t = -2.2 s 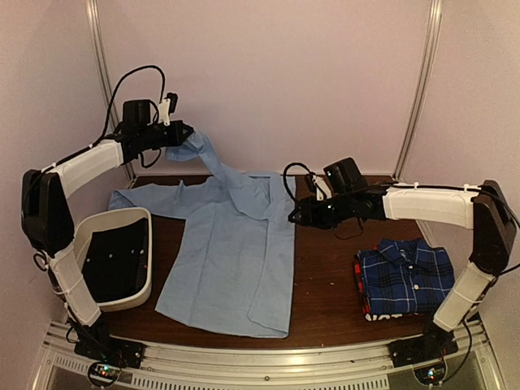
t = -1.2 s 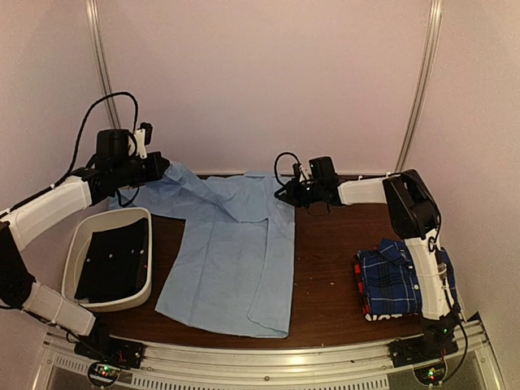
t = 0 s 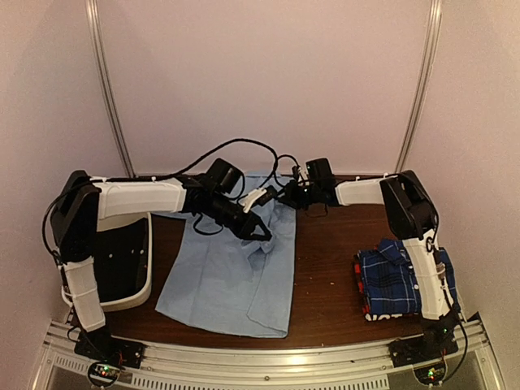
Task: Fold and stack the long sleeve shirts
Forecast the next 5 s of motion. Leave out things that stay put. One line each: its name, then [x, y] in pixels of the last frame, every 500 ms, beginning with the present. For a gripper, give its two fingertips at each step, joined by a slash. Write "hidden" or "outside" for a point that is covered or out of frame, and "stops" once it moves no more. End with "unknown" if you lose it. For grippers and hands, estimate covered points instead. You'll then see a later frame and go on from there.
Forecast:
robot's left gripper: [270, 238]/[270, 238] [257, 232]/[269, 238] [205, 237]/[220, 234] [203, 236]/[217, 233] [199, 241]/[213, 237] [197, 236]/[211, 232] [201, 241]/[214, 238] [204, 248]/[217, 246] [206, 251]/[218, 249] stops
robot's right gripper: [276, 197]/[280, 199] [288, 197]/[296, 200] [258, 237]/[279, 231] [253, 257]/[277, 247] [259, 255]/[272, 250] [238, 238]/[238, 238] [273, 260]/[279, 261] [274, 247]/[289, 246] [249, 267]/[267, 262] [260, 274]/[260, 274] [263, 292]/[263, 292]

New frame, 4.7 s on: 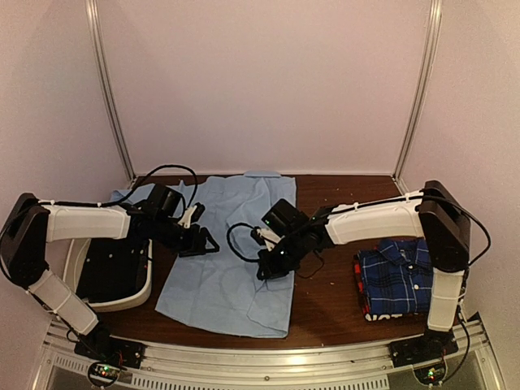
robot's left gripper: [206, 251]/[218, 249] [207, 252]/[219, 249] [217, 252]/[230, 250] [221, 252]/[234, 250] [222, 252]/[235, 250] [222, 252]/[235, 250] [221, 250]/[234, 248] [219, 251]/[232, 249] [217, 249]/[231, 247] [215, 246]/[229, 244] [208, 239]/[222, 236]
robot's right gripper: [259, 278]/[259, 278] [261, 295]/[267, 295] [282, 276]/[294, 275] [288, 295]/[296, 295] [284, 298]/[284, 298] [282, 305]/[286, 305] [268, 273]/[273, 273] [259, 295]/[264, 294] [285, 235]/[296, 237] [290, 204]/[300, 207] [291, 193]/[301, 196]

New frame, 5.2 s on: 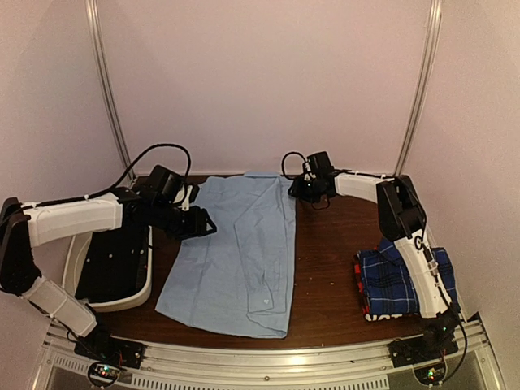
light blue long sleeve shirt: [229, 249] [229, 249] [235, 245] [249, 237] [254, 236] [254, 236] [254, 236] [254, 236] [254, 236] [256, 242] [256, 244]
robot's left gripper: [201, 233]/[216, 230] [194, 240]/[208, 237] [194, 258]/[209, 255] [203, 253]/[218, 251] [196, 246]/[212, 244] [182, 240]/[198, 237] [178, 239]/[194, 236] [184, 243]/[199, 240] [196, 260]/[211, 258] [206, 281]/[221, 280] [203, 273]/[220, 272]
robot's right gripper: [289, 192]/[299, 196] [289, 195]/[291, 196] [295, 195]/[295, 195] [314, 190]/[315, 190] [313, 190]/[328, 193] [297, 200]/[317, 199] [265, 257]/[286, 250] [269, 269]/[290, 263] [277, 310]/[298, 302] [295, 318]/[315, 311] [298, 295]/[322, 288]

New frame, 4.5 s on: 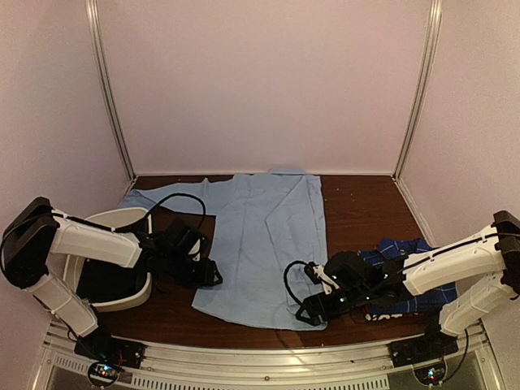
light blue long sleeve shirt: [256, 243] [256, 244] [257, 245] [257, 245] [257, 245] [257, 245] [257, 245] [257, 245] [261, 247] [266, 251] [267, 252]
robot's left gripper: [207, 282]/[222, 281] [204, 270]/[220, 268] [173, 203]/[189, 198] [163, 195]/[177, 191] [147, 197]/[160, 192] [129, 201]/[140, 191] [135, 198]/[142, 188] [143, 190]/[143, 190] [183, 162]/[183, 162] [257, 211]/[257, 211] [256, 219]/[267, 220]
robot's right gripper: [297, 319]/[317, 311] [296, 289]/[320, 283] [286, 252]/[312, 248] [288, 247]/[314, 243] [287, 237]/[313, 235] [286, 240]/[312, 238] [288, 238]/[313, 237] [288, 237]/[314, 237] [295, 230]/[322, 230] [307, 223]/[335, 224] [308, 223]/[337, 224]

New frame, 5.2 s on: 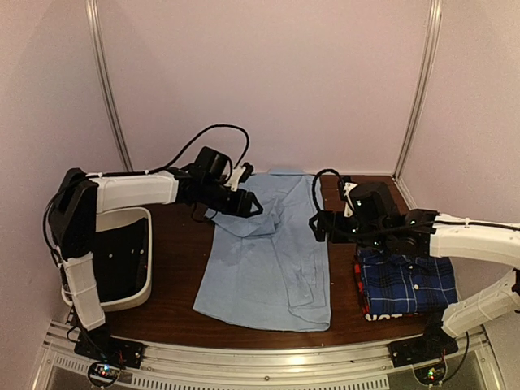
robot's left gripper: [248, 210]/[262, 212] [213, 203]/[230, 200] [237, 206]/[253, 205] [266, 209]/[282, 211] [275, 207]/[281, 208] [275, 204]/[275, 204] [285, 250]/[288, 251] [260, 236]/[271, 239] [208, 255]/[222, 254] [185, 287]/[200, 285] [193, 302]/[204, 301]
robot's right gripper: [310, 222]/[339, 223] [314, 221]/[343, 222] [317, 218]/[346, 219] [318, 215]/[345, 217] [319, 214]/[346, 217] [316, 216]/[343, 219] [315, 216]/[341, 219] [299, 238]/[322, 234] [283, 236]/[300, 227] [285, 249]/[292, 244] [288, 234]/[288, 234]

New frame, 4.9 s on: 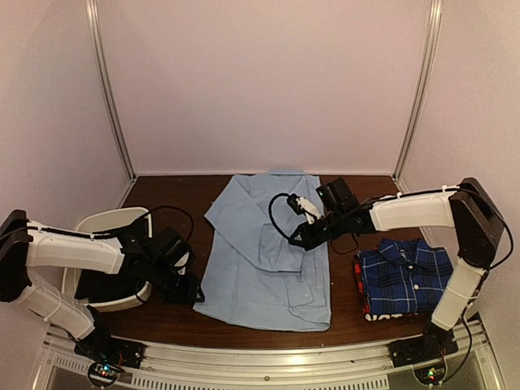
light blue long sleeve shirt: [267, 252] [265, 252] [265, 246] [269, 244] [276, 246] [279, 247] [279, 249] [277, 254] stops
robot's left gripper: [190, 300]/[204, 299] [197, 302]/[197, 302] [186, 292]/[186, 292] [217, 284]/[217, 284] [243, 291]/[243, 291] [249, 301]/[249, 301] [248, 299]/[258, 305] [225, 265]/[238, 267] [210, 264]/[224, 264] stops
robot's right gripper: [289, 242]/[290, 242] [284, 203]/[284, 203] [285, 146]/[285, 146] [315, 126]/[315, 126] [355, 111]/[355, 111] [356, 126]/[356, 126] [343, 149]/[343, 149] [308, 178]/[308, 178] [277, 228]/[277, 227] [277, 221]/[278, 220] [237, 255]/[245, 244]

